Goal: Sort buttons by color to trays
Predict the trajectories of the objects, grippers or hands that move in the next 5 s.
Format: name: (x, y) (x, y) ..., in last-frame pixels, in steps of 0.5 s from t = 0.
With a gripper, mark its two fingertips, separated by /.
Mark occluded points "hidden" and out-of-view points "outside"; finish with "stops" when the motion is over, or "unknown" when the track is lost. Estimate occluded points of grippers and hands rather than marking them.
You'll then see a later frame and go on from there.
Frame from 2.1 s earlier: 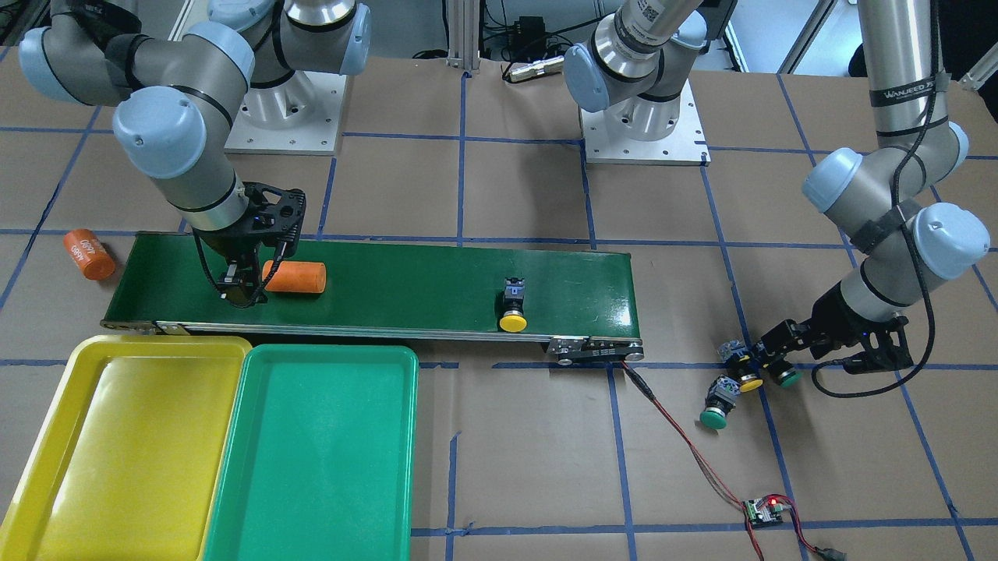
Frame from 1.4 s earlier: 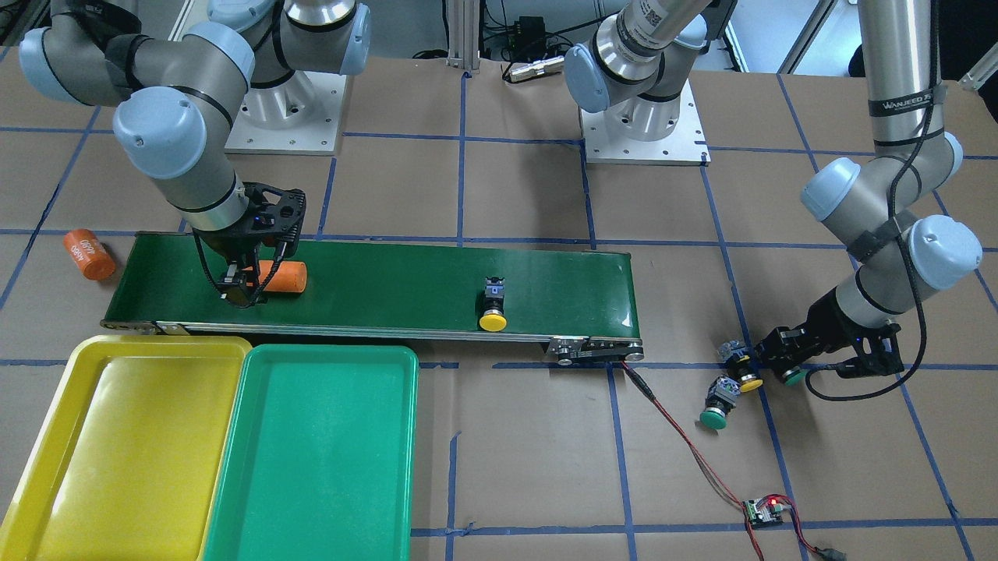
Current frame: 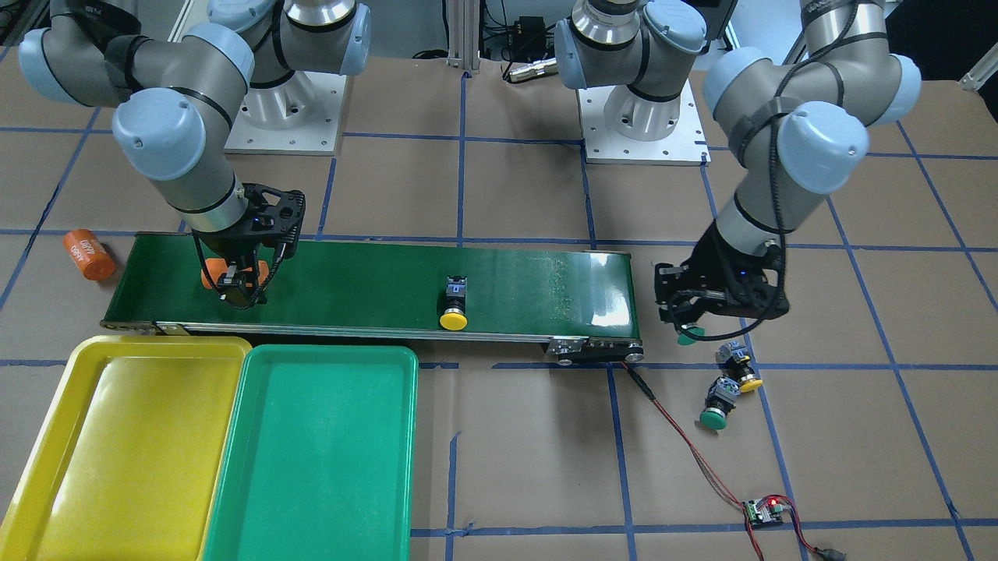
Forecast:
orange cylinder: (234, 274) (219, 274) (204, 273) (189, 272) (175, 272) (161, 271) (146, 270) (131, 269) (117, 268) (93, 284) (66, 308)
yellow push button: (454, 304) (440, 303) (426, 303) (412, 302) (398, 301) (384, 301) (371, 300) (357, 299) (343, 299) (329, 299) (314, 299)
green push button: (686, 319) (657, 312) (629, 304) (608, 301) (595, 301) (583, 301) (570, 300) (557, 299) (544, 299) (530, 299) (516, 298)
yellow push button: (741, 366) (741, 366) (741, 366) (741, 366) (741, 366) (741, 366) (741, 366) (741, 367) (742, 367) (730, 355) (713, 335)
robot's left gripper: (692, 319)/(668, 317) (636, 290)/(613, 286) (626, 299)/(603, 293) (617, 302)/(595, 295) (632, 299)/(584, 285) (702, 307)/(643, 298) (780, 313)/(725, 315) (778, 336)/(727, 337) (764, 346)/(719, 347) (747, 350)/(730, 351) (749, 338)/(731, 338)
robot's right gripper: (274, 248)/(262, 299) (274, 249)/(261, 300) (274, 251)/(261, 302) (271, 252)/(258, 303) (263, 254)/(248, 305) (258, 256)/(237, 307) (263, 262)/(219, 304) (267, 275)/(206, 291) (266, 284)/(205, 281) (271, 287)/(211, 281) (285, 286)/(226, 282)

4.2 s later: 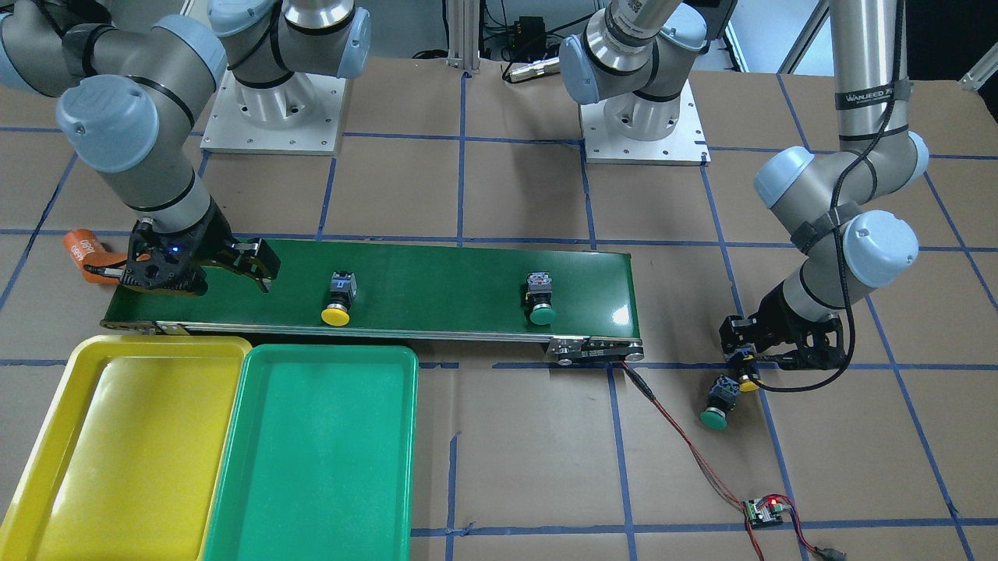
orange cylinder: (112, 268) (85, 292) (57, 315) (29, 339) (35, 327) (41, 314) (45, 308) (44, 309) hidden hidden hidden
yellow push button: (338, 299) (324, 299) (310, 299) (295, 299) (278, 309) (259, 319) (215, 342) (139, 381) (113, 400) (135, 398) (139, 397)
green push button: (540, 299) (526, 299) (512, 298) (498, 298) (484, 297) (471, 296) (457, 296) (443, 295) (429, 295) (414, 295) (400, 294)
yellow push button: (742, 368) (725, 348) (707, 329) (690, 310) (661, 303) (632, 298) (608, 295) (591, 296) (576, 296) (563, 296) (549, 295)
robot's left gripper: (755, 348)/(723, 349) (749, 351)/(731, 351) (744, 328)/(725, 328) (694, 292)/(674, 291) (645, 281)/(625, 279) (624, 273)/(605, 271) (621, 279)/(599, 276) (647, 276)/(594, 270) (723, 284)/(663, 279) (774, 336)/(713, 324) (771, 376)/(715, 359)
robot's right gripper: (266, 287)/(206, 281) (272, 287)/(213, 281) (294, 285)/(234, 282) (319, 282)/(261, 281) (322, 290)/(273, 288) (288, 299)/(266, 298) (218, 346)/(195, 343) (134, 385)/(110, 385) (130, 390)/(88, 390) (149, 362)/(83, 363) (203, 304)/(141, 309)

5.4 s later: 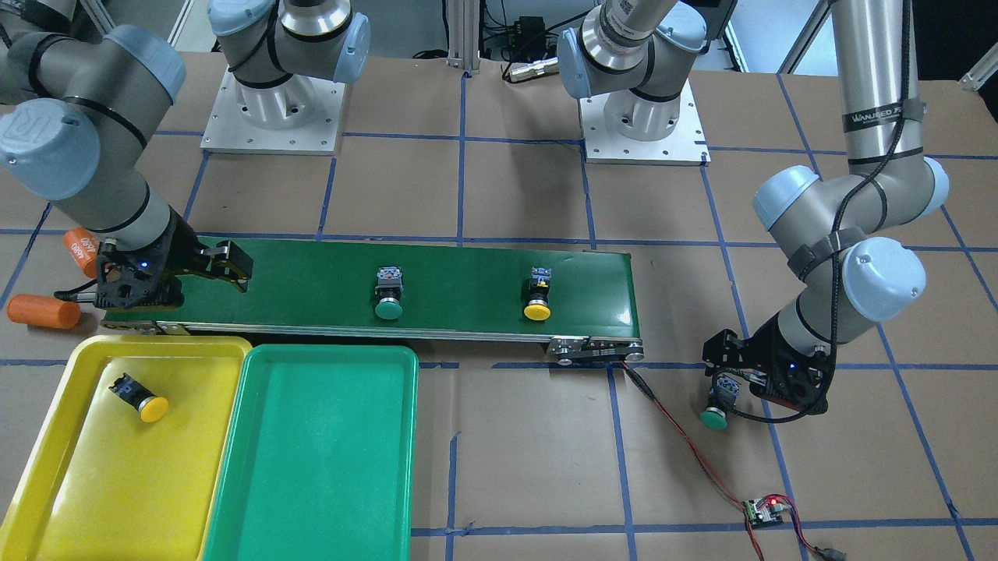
green push button: (388, 293) (374, 292) (359, 292) (345, 291) (331, 291) (316, 291) (302, 291) (291, 294) (277, 327) (263, 360) (250, 393)
yellow push button: (538, 295) (524, 294) (510, 293) (496, 292) (483, 292) (469, 291) (455, 291) (444, 290) (430, 290) (416, 290) (402, 290)
green push button: (719, 402) (723, 401) (727, 401) (702, 362) (670, 313) (646, 304) (628, 302) (625, 302) (613, 301) (601, 300) (589, 299)
robot's left gripper: (762, 389)/(708, 371) (745, 399)/(706, 384) (737, 395)/(714, 386) (739, 360)/(714, 356) (680, 296)/(655, 296) (647, 278)/(624, 278) (639, 289)/(616, 287) (633, 287)/(610, 286) (631, 285)/(606, 283) (653, 281)/(600, 277) (698, 264)/(638, 263)
robot's right gripper: (243, 287)/(182, 290) (280, 277)/(223, 281) (290, 276)/(234, 277) (293, 275)/(238, 274) (294, 274)/(239, 274) (296, 275)/(241, 275) (311, 284)/(254, 286) (313, 290)/(260, 291) (298, 294)/(273, 294) (284, 328)/(258, 329) (265, 393)/(235, 394)

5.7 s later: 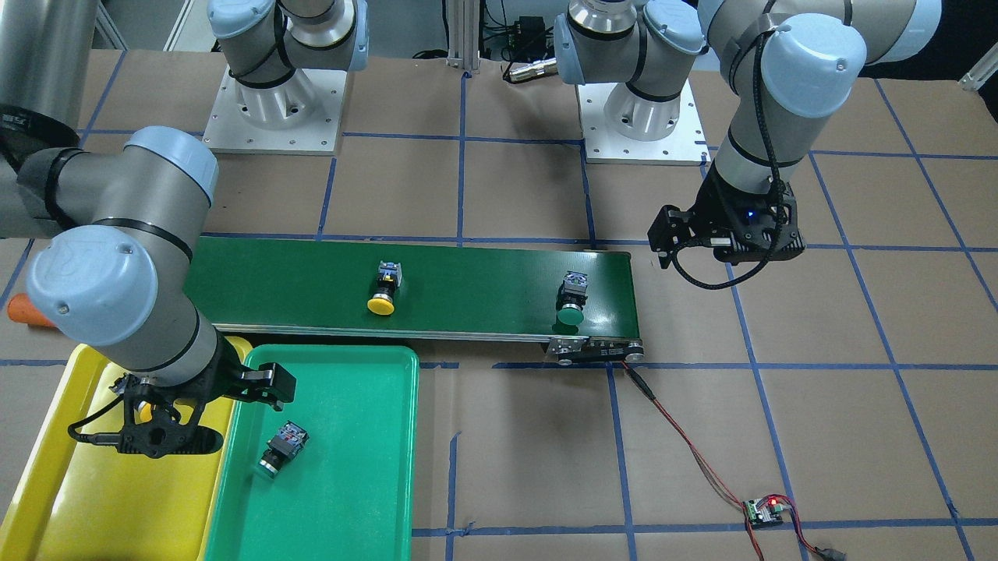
yellow push button: (384, 288) (372, 288) (359, 287) (346, 286) (333, 286) (320, 285) (307, 285) (293, 285) (279, 286) (261, 299) (242, 316)
green push button: (572, 298) (560, 298) (546, 298) (533, 297) (520, 297) (507, 296) (494, 296) (480, 296) (467, 295) (454, 294) (440, 294)
robot's left gripper: (727, 262)/(664, 264) (720, 239)/(658, 240) (711, 208)/(649, 210) (721, 216)/(659, 218) (774, 215)/(703, 220) (768, 226)/(697, 231) (742, 206)/(671, 207) (732, 172)/(661, 170) (742, 162)/(672, 165) stops
robot's right gripper: (277, 402)/(209, 402) (272, 347)/(204, 353) (230, 308)/(171, 316) (229, 271)/(175, 276) (230, 259)/(165, 265) (231, 265)/(167, 267) (242, 270)/(180, 270) (268, 270)/(209, 268) (288, 278)/(234, 275) (295, 285)/(244, 282) (274, 290)/(254, 289)

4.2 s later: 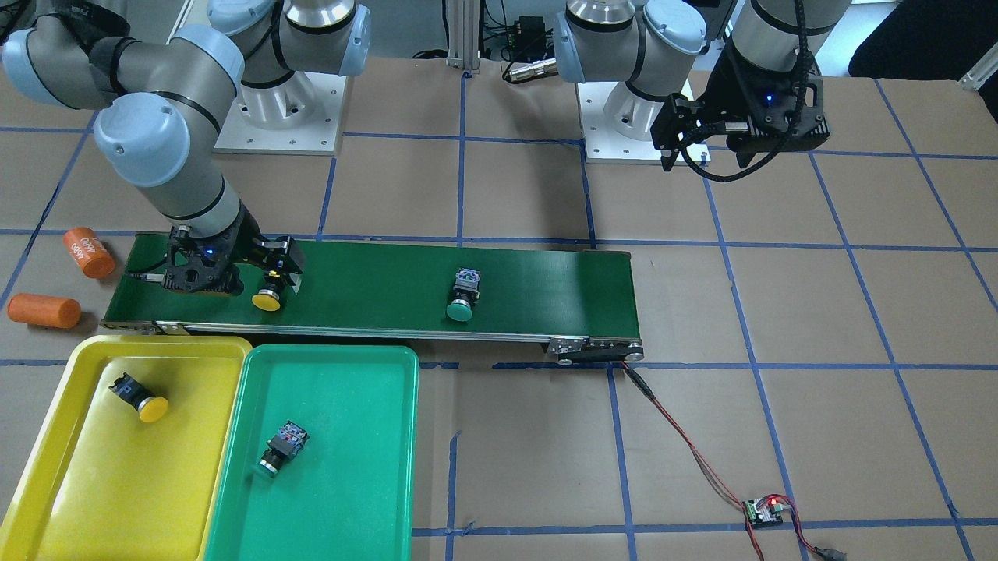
yellow push button: (274, 287) (255, 304) (236, 322) (216, 349) (195, 408) (182, 432) stops
green push button: (463, 295) (449, 294) (435, 293) (421, 293) (407, 293) (393, 291) (379, 291) (366, 291) (352, 291) (339, 290) (326, 290)
robot's right gripper: (293, 280)/(239, 277) (292, 286)/(247, 284) (269, 295)/(249, 294) (226, 358)/(204, 357) (205, 409)/(181, 409) (216, 398)/(150, 399) (242, 340)/(178, 341) (271, 292)/(214, 294) (275, 285)/(218, 286) stops

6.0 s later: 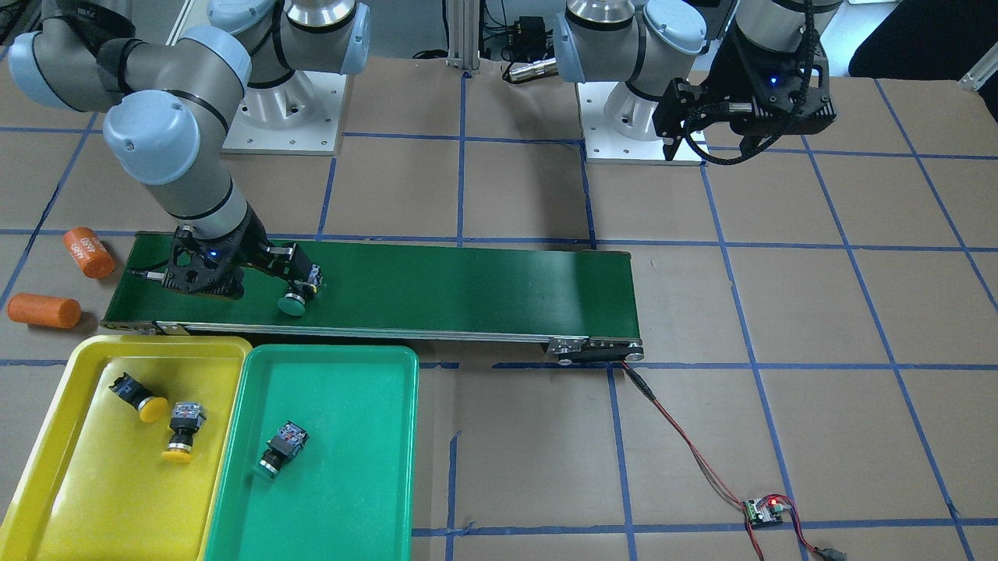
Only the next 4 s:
green push button: (282, 447) (282, 447) (282, 447) (282, 447) (286, 454) (291, 461) stops
green push button: (301, 290) (285, 290) (273, 298) (262, 313) (269, 352) (277, 394) (280, 416) stops
robot's right gripper: (298, 287)/(244, 280) (303, 292)/(250, 286) (294, 309)/(252, 304) (275, 331)/(248, 328) (270, 402)/(240, 399) (271, 414)/(229, 410) (283, 378)/(217, 374) (270, 328)/(206, 335) (252, 240)/(176, 242)

